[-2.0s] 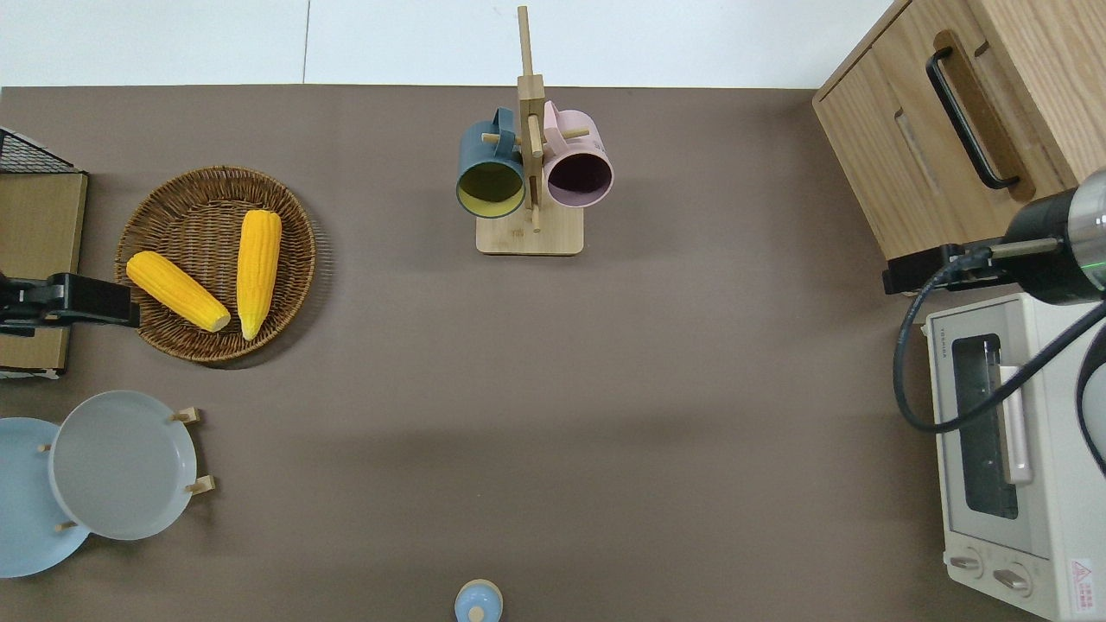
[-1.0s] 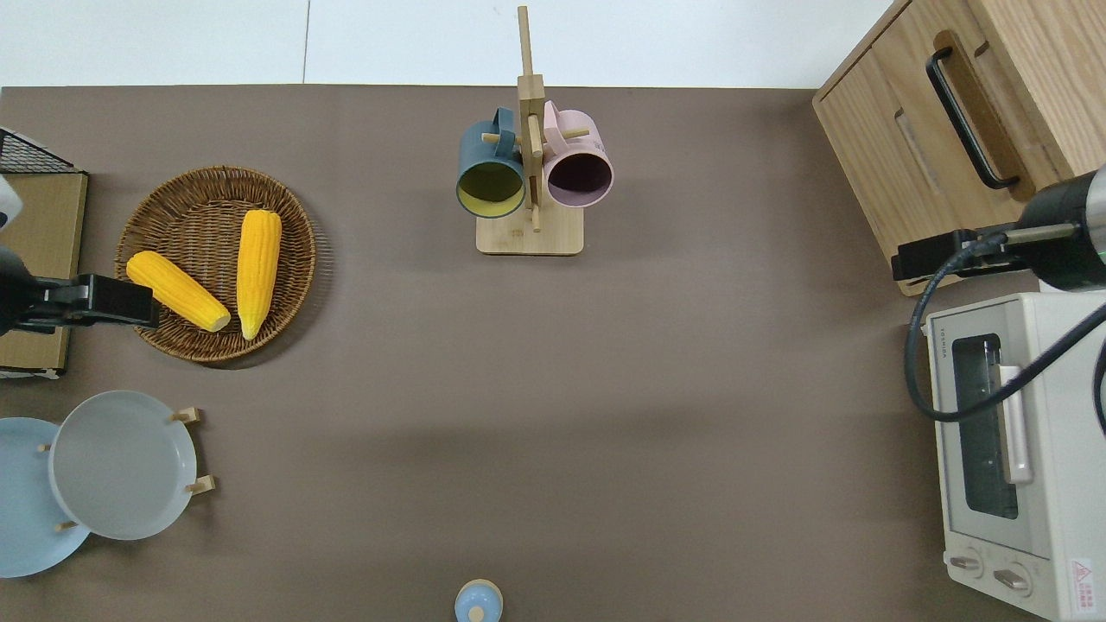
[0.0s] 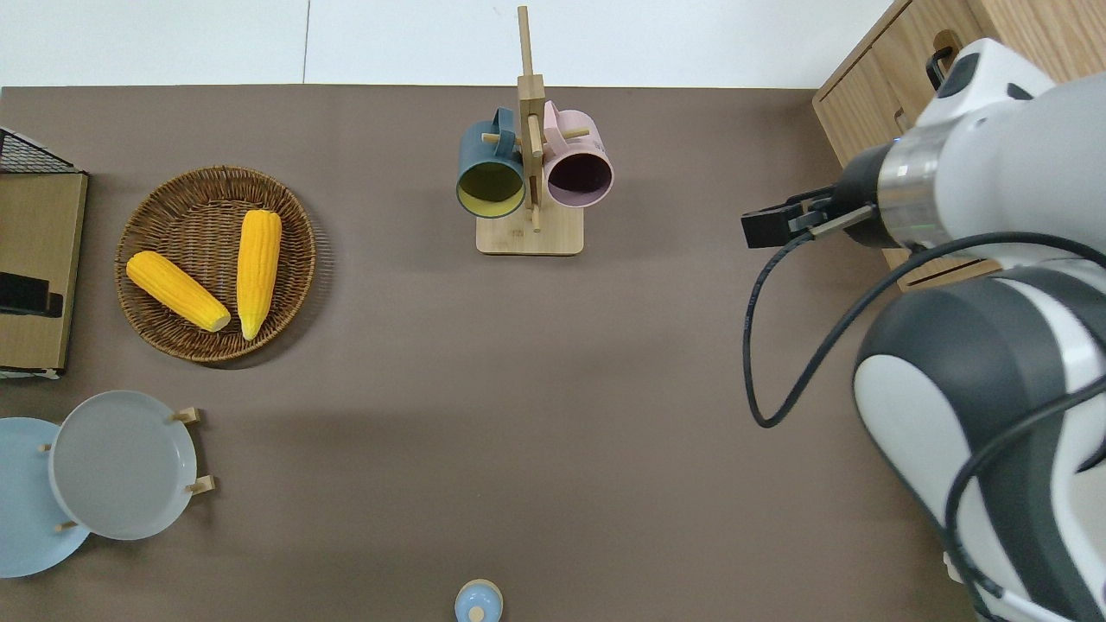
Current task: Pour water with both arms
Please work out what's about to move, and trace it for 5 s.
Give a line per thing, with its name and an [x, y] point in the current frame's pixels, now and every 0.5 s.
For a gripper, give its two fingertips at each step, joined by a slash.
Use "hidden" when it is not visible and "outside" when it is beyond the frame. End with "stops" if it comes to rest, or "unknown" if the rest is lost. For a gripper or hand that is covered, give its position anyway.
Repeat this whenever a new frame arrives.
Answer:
right gripper: [743, 221]/[748, 244] [661, 221]/[669, 242] [629, 221]/[650, 240] [600, 221]/[622, 239] [586, 218]/[608, 233] [576, 208]/[598, 223] [583, 196]/[603, 210] [584, 193]/[603, 208] [583, 190]/[600, 205] stops

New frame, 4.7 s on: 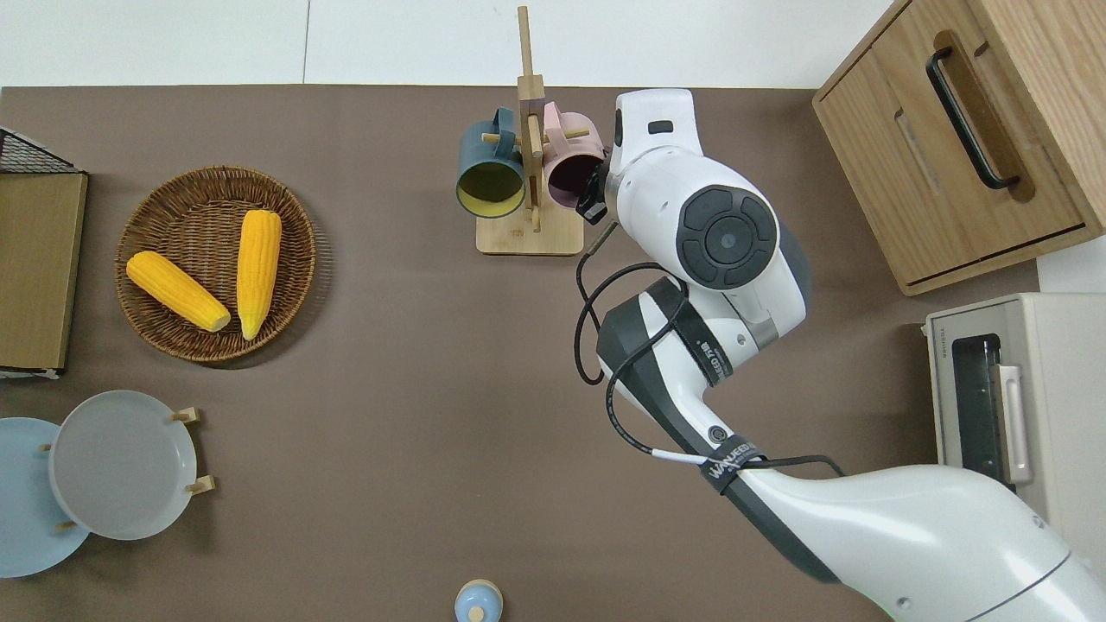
pink mug: [575, 161] [575, 161] [575, 161] [577, 161] [579, 159] [583, 156] [596, 151] [621, 146] [676, 165] [731, 184] [761, 228]
right gripper: [582, 187]/[596, 200] [585, 185]/[597, 198] [586, 185]/[598, 197] [588, 184]/[600, 196] [591, 182]/[603, 194] [595, 179]/[607, 191] [607, 174]/[620, 186] [632, 171]/[644, 183] [691, 187]/[701, 200] [749, 203]/[759, 216] [783, 237]/[792, 248]

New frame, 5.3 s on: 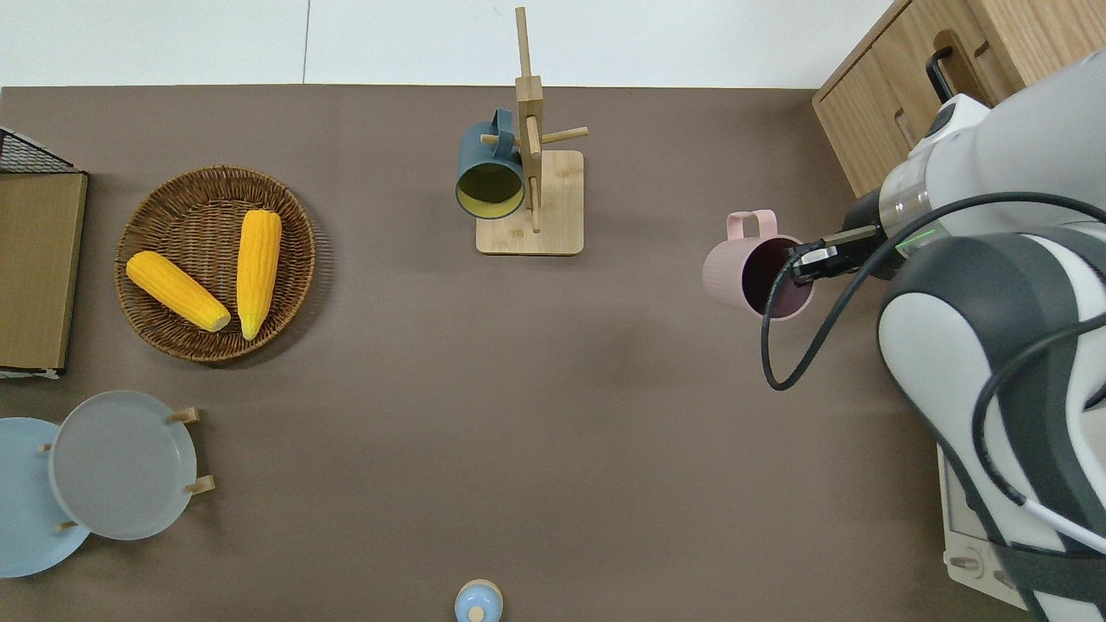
pink mug: [757, 271] [608, 328] [476, 356] [406, 366] [354, 377] [343, 378] [343, 377] [342, 378] [346, 372] [350, 367] [352, 363]
white and steel water bottle: hidden [10, 270] [58, 319] [95, 360] [106, 379] [116, 391] [129, 397] [142, 401] [143, 401] [144, 402] [152, 404]
left gripper: outside [21, 242]/[0, 287] [104, 314]/[78, 357] [148, 362]/[121, 404] [158, 382]/[132, 423] [168, 394]/[142, 434] [179, 400]/[153, 440] [190, 404]/[164, 444] [191, 405]/[165, 445] stops
right gripper: [781, 270]/[791, 276] [624, 313]/[637, 322] [480, 350]/[494, 356] [406, 363]/[420, 370] [354, 379]/[368, 386] [342, 382]/[355, 389] [342, 383]/[356, 389] [342, 383]/[356, 389] [340, 378]/[356, 389] [337, 372]/[356, 389] [348, 361]/[366, 382]

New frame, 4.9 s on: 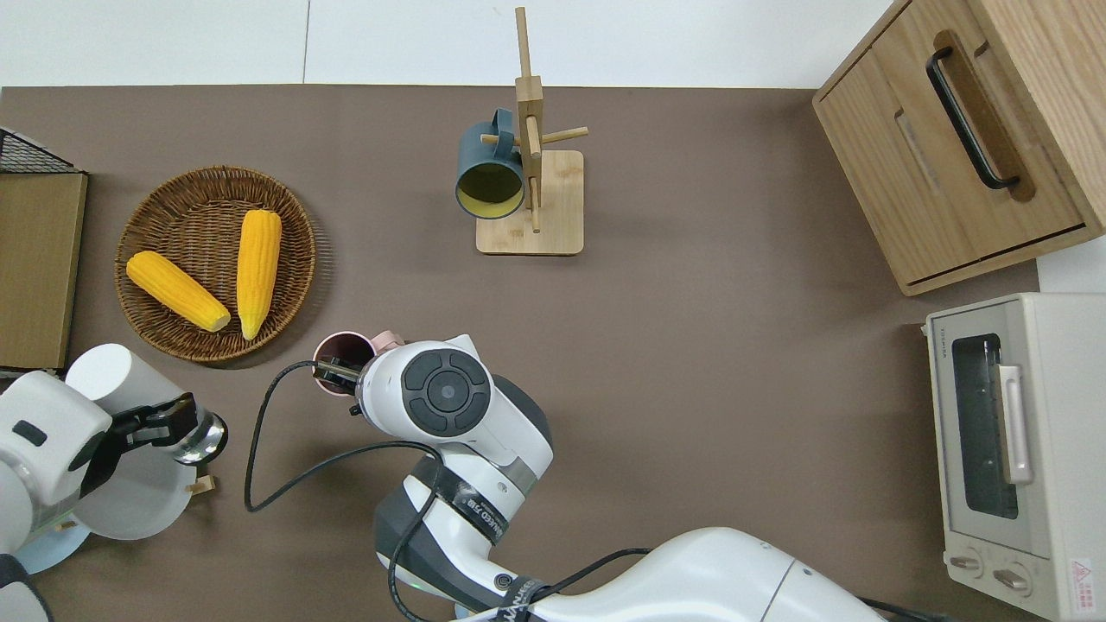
white and steel water bottle: [145, 403] [170, 406] [200, 412] [261, 428] [298, 440] [303, 437] [309, 434] [312, 432] [308, 430] [302, 429] [299, 430]
left gripper: [194, 406]/[168, 446] [217, 412]/[189, 450] [245, 419]/[216, 457] [303, 437]/[273, 473] [338, 450]/[300, 475] [342, 441]/[297, 459] [347, 432]/[293, 443] [350, 425]/[290, 430] [347, 423]/[287, 428] stops
right gripper: [335, 368]/[356, 389] [382, 342]/[394, 362] [446, 317]/[450, 336] [617, 299]/[625, 319] [776, 292]/[784, 311] [826, 308]/[834, 328] [877, 324]/[883, 344] [918, 337]/[923, 358] stops

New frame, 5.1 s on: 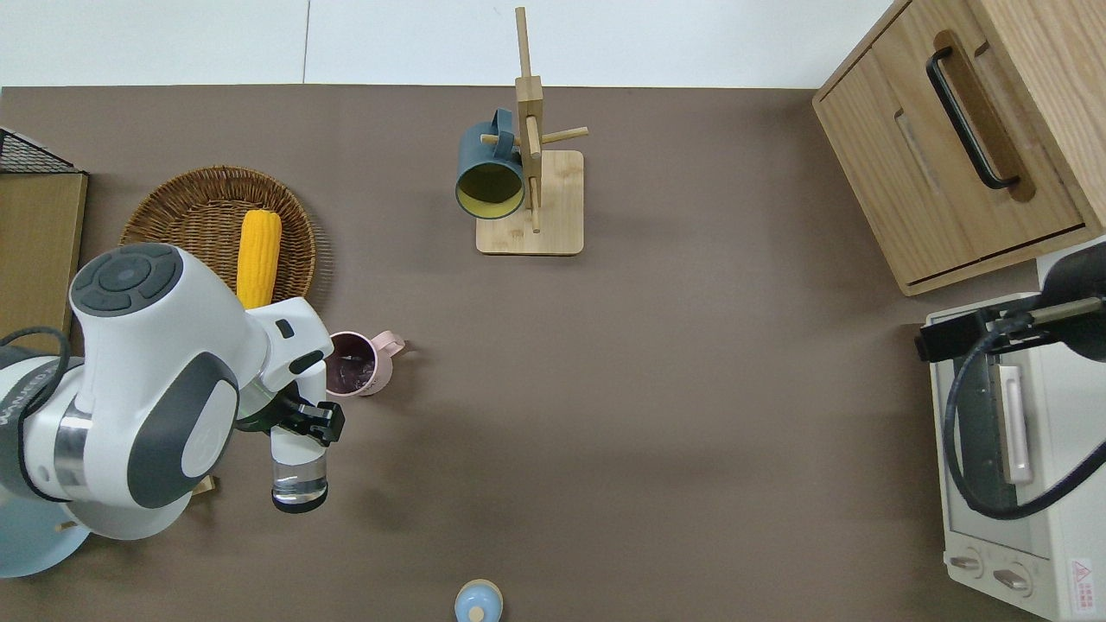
white and steel water bottle: [299, 430] [301, 432] [303, 434] [307, 438] [311, 442] [310, 441] [311, 452] [299, 454] [229, 411] [105, 330] [15, 273]
left gripper: [339, 422]/[278, 427] [340, 422]/[280, 427] [345, 424]/[284, 429] [350, 426]/[288, 431] [356, 430]/[292, 436] [352, 430]/[291, 437] [352, 444]/[295, 456] [338, 455]/[294, 476] [273, 418]/[242, 450] [161, 336]/[132, 373] outside

